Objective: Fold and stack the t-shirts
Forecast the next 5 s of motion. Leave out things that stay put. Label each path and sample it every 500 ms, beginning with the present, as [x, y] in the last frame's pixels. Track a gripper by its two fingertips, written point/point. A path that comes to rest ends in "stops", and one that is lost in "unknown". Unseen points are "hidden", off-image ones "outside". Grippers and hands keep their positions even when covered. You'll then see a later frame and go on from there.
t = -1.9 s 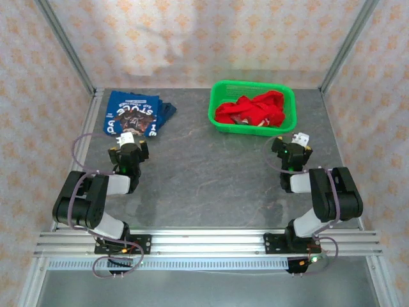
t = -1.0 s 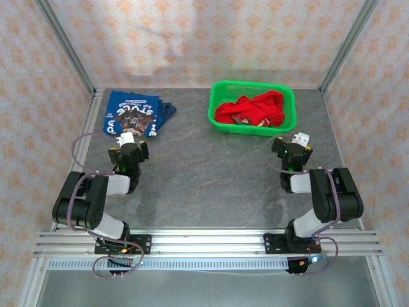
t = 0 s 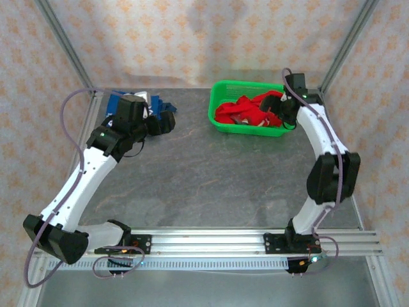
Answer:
red t-shirt: [252, 111] [252, 111] [252, 111] [245, 83] [186, 72] [172, 134] [172, 150] stops
green plastic basket: [252, 108] [252, 108] [252, 108] [252, 108] [252, 108] [252, 108] [252, 108] [252, 108] [257, 114] [303, 128] [315, 126]
robot's left gripper: [145, 122]/[169, 118] [157, 127]/[182, 126] [145, 131]/[170, 130] [146, 131]/[171, 128] [114, 97]/[140, 87] [135, 142]/[158, 133] [139, 162]/[162, 154] [133, 169]/[156, 161] [137, 170]/[160, 163] [142, 162]/[165, 157] [130, 165]/[152, 156]
robot's right gripper: [265, 109]/[283, 117] [262, 111]/[275, 117] [262, 109]/[266, 111] [254, 69]/[254, 69] [203, 13]/[203, 13] [214, 108]/[233, 116] [282, 121]/[301, 127] [285, 122]/[296, 125] [295, 138]/[296, 139] [307, 168]/[307, 171] [305, 150]/[303, 166]

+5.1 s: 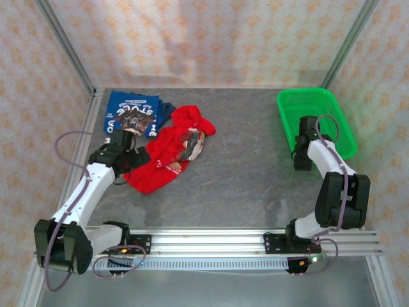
robot's left gripper: [122, 168]/[144, 157] [122, 187]/[135, 175] [127, 192]/[135, 181] [130, 187]/[135, 179] [131, 179]/[131, 179] [127, 167]/[127, 167] [129, 158]/[129, 158] stops
robot's right gripper: [302, 146]/[301, 165] [254, 138]/[270, 154] [226, 141]/[245, 152] [225, 142]/[244, 152] [224, 143]/[243, 153] [214, 137]/[231, 146] [206, 128]/[214, 139] [204, 123]/[208, 133] [203, 123]/[206, 133] [204, 128]/[207, 138] [203, 125]/[204, 130]

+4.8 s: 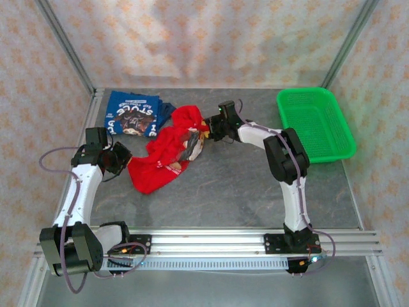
red t-shirt: [171, 149] [171, 149] [171, 145] [171, 139] [167, 126] [169, 127] [177, 143] [173, 139] [183, 142] [193, 144] [196, 146]
robot's left gripper: [130, 157]/[130, 157] [130, 157]/[130, 157] [130, 157]/[130, 157] [122, 126]/[122, 126] [110, 82]/[110, 82] [110, 69]/[110, 69] [119, 124]/[119, 124] [111, 111]/[111, 111] [95, 61]/[95, 61] [121, 123]/[121, 123] [88, 85]/[88, 85]
robot's right gripper: [203, 125]/[205, 132] [203, 124]/[204, 130] [202, 124]/[202, 124] [224, 89]/[224, 89] [263, 63]/[263, 63] [270, 67]/[272, 79] [234, 145]/[247, 151] [239, 136]/[239, 136] [290, 68]/[290, 68] [280, 147]/[280, 147] [285, 117]/[285, 117]

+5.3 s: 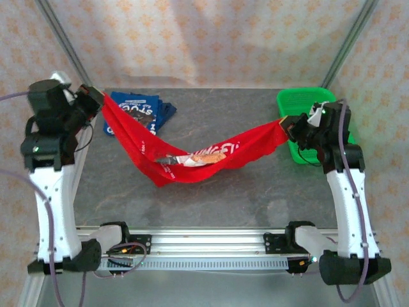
red t-shirt: [190, 147] [197, 153] [196, 153] [196, 153] [196, 153] [196, 152] [196, 152] [196, 152] [196, 152] [193, 153] [197, 151]
robot's left gripper: [99, 92]/[99, 92] [132, 99]/[134, 97] [128, 127]/[143, 110] [160, 191]/[167, 180] [164, 186]/[168, 178] [163, 173]/[163, 173] [156, 174]/[156, 174] [154, 175]/[154, 175] [152, 176]/[152, 176] stops
robot's right gripper: [281, 122]/[281, 122] [272, 119]/[272, 119] [268, 113]/[278, 125] [260, 137]/[273, 150] [260, 140]/[274, 152] [261, 143]/[271, 152] [258, 135]/[265, 138] [257, 139]/[262, 141] [258, 126]/[258, 126] [228, 135]/[229, 135] [231, 136]/[231, 136]

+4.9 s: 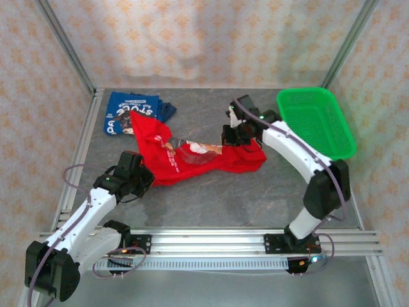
red t-shirt: [193, 154] [215, 139] [201, 104] [203, 92] [214, 101] [225, 109] [211, 134] [206, 145] stops
robot's left gripper: [152, 179]/[152, 179] [120, 128]/[120, 128] [94, 68]/[94, 68] [77, 60]/[77, 60] [64, 60]/[64, 60] [93, 67]/[93, 67] [132, 101]/[132, 101] [120, 77]/[134, 59] [125, 158]/[138, 142] [126, 188]/[137, 177] [128, 194]/[136, 186]
robot's right gripper: [224, 142]/[224, 142] [282, 89]/[282, 89] [308, 40]/[308, 40] [330, 23]/[330, 23] outside outside [269, 62]/[269, 63] [271, 56]/[278, 71] [263, 131]/[272, 146] [259, 191]/[268, 204] [261, 198]/[270, 211]

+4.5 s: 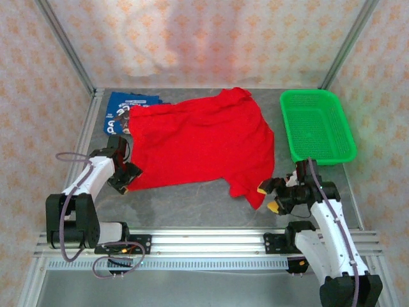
red t-shirt: [206, 145] [205, 146] [204, 147] [204, 147] [204, 147] [204, 146] [204, 149] [204, 158] [203, 158] [204, 154] [204, 152]
robot's left gripper: [127, 188]/[137, 177] [128, 194]/[136, 186] [130, 190]/[130, 190] [131, 190]/[131, 190] [131, 190]/[131, 190] [133, 181]/[133, 181] [127, 181]/[127, 181] [124, 195]/[124, 195] [124, 194]/[124, 194] [124, 180]/[124, 180] [125, 172]/[125, 172]
robot's right gripper: [259, 190]/[268, 204] [261, 198]/[270, 210] [259, 200]/[265, 211] [252, 204]/[258, 212] [251, 209]/[254, 212] [259, 196]/[259, 196] [273, 194]/[273, 194] [278, 205]/[278, 205] [271, 180]/[271, 180] [267, 156]/[267, 156] [263, 148]/[263, 148]

